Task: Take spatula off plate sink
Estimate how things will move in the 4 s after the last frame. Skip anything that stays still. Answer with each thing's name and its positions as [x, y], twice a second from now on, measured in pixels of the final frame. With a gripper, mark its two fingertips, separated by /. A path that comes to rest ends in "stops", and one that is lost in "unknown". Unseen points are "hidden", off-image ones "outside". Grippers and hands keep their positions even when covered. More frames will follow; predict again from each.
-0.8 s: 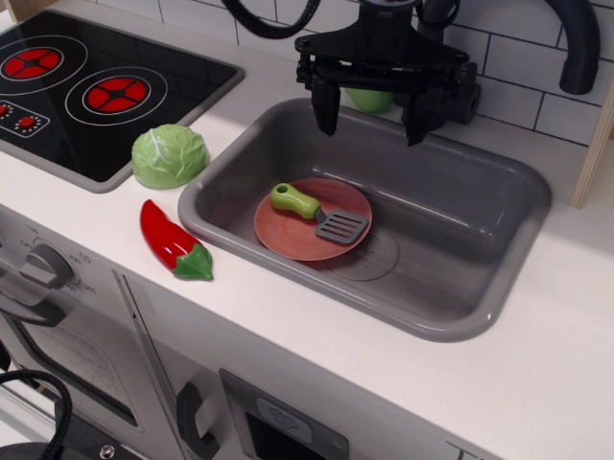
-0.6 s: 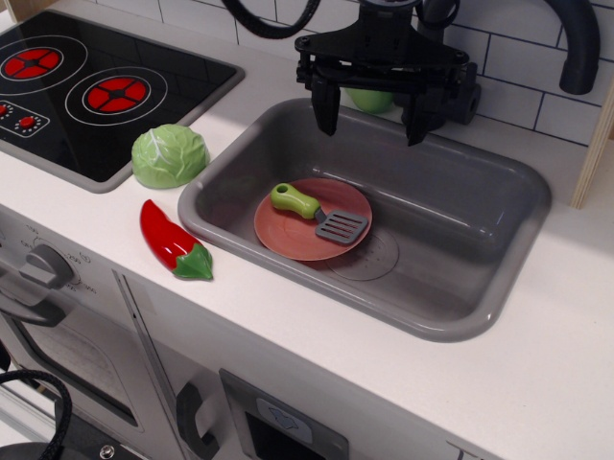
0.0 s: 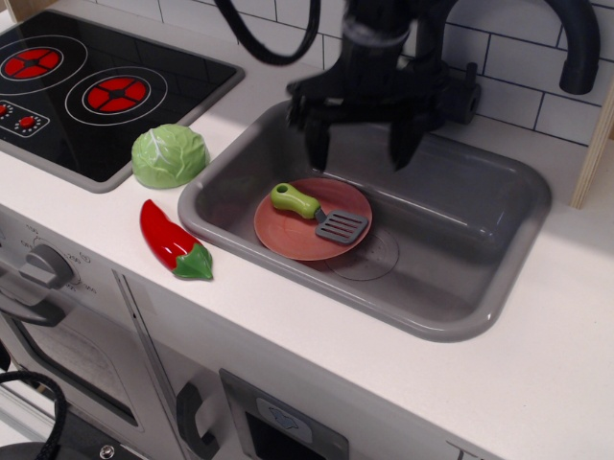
green-handled gray spatula: [319, 214] [319, 214] [319, 214] [319, 214] [315, 218] [315, 218] [343, 174] [393, 202] [404, 238]
black robot gripper: [319, 172]/[398, 169] [304, 202]/[366, 178] [308, 215]/[356, 183] [306, 232]/[342, 193] [298, 234]/[321, 208] [299, 231]/[316, 211] [324, 189]/[342, 172] [375, 206]/[404, 198] [387, 239]/[420, 238]

